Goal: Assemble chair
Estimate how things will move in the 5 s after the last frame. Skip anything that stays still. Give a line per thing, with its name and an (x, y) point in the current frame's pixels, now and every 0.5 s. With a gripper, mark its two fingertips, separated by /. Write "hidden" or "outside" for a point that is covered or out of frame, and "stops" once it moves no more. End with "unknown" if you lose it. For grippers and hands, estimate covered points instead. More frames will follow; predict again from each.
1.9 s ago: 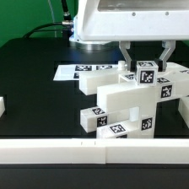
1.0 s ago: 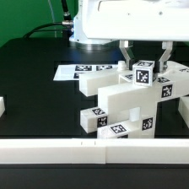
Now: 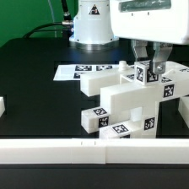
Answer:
gripper: (143, 69)/(154, 72) (150, 69)/(156, 72) (141, 69)/(161, 75) (133, 70)/(168, 74) (128, 71)/(171, 73) (126, 72)/(168, 72) (137, 72)/(156, 72) (138, 71)/(156, 73) (139, 70)/(156, 73) (141, 70)/(155, 73) (147, 70)/(156, 73)

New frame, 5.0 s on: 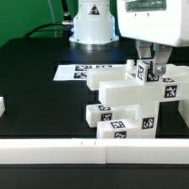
white tagged cube nut: (147, 72) (152, 72) (156, 73) stops
white chair assembly: (142, 96) (149, 96) (151, 97) stops
gripper: (147, 70)/(156, 73) (153, 70)/(157, 73) (156, 69)/(159, 75) (156, 68)/(160, 76) (153, 54)/(168, 57) (154, 42)/(174, 42) (148, 41)/(184, 39) (144, 41)/(185, 37) (151, 45)/(187, 42) (140, 47)/(175, 45) (137, 48)/(169, 46)

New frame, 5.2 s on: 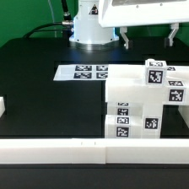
gripper: (132, 49)/(163, 47) (129, 50)/(161, 48) (139, 53)/(168, 51) (137, 54)/(166, 52) (137, 60)/(166, 57) (136, 72)/(164, 70) (137, 79)/(164, 77) (135, 81)/(163, 80) (133, 84)/(160, 83) (139, 84)/(152, 83) (139, 83)/(151, 83)

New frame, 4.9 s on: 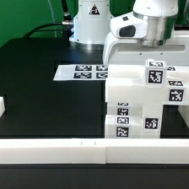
white tagged cube nut: (156, 73) (156, 73) (156, 73) (156, 73) (156, 73) (156, 73) (151, 72) (150, 73) stops
white tagged cube nut: hidden hidden (142, 50) (144, 42) (143, 42) (149, 49) (153, 53) (150, 54) (148, 54) (148, 54) (146, 55)
white chair assembly: (151, 97) (151, 97) (151, 97) (151, 97) (151, 97) (151, 96) (148, 95) (147, 96) stops
gripper: (139, 84)/(151, 83) (136, 73)/(149, 72) (134, 49)/(148, 48) (135, 42)/(149, 40) (134, 41)/(149, 40) (141, 46)/(158, 45) (143, 53)/(159, 52) (139, 54)/(155, 53) (138, 54)/(155, 53) (138, 54)/(155, 53) (139, 53)/(155, 54)

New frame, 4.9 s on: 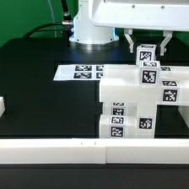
white tagged cube nut: (149, 73) (149, 73) (145, 73) stops
white chair assembly: (146, 97) (145, 96) (143, 95) stops
gripper: (139, 53)/(155, 54) (141, 52)/(155, 55) (145, 51)/(155, 56) (145, 50)/(158, 59) (138, 48)/(166, 58) (132, 51)/(168, 56) (129, 55)/(167, 55) (135, 56)/(158, 54) (138, 55)/(154, 54) (138, 54)/(155, 56) (140, 54)/(154, 57)

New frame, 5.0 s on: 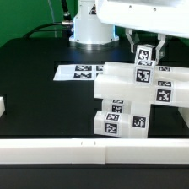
white tagged cube nut: (144, 72) (141, 71) (139, 72) (139, 72) (139, 72) (139, 72) (138, 72) (138, 72) (138, 72) (137, 72) (136, 72)
white chair assembly: (143, 95) (141, 94) (140, 94) (140, 94) (140, 95) (140, 95) (139, 95) stops
gripper: (140, 54)/(154, 57) (144, 53)/(153, 58) (137, 48)/(164, 58) (131, 51)/(168, 55) (131, 56)/(169, 56) (135, 57)/(162, 56) (140, 57)/(157, 56) (138, 57)/(154, 58) (139, 56)/(152, 59) (141, 55)/(152, 61) (135, 53)/(161, 61)

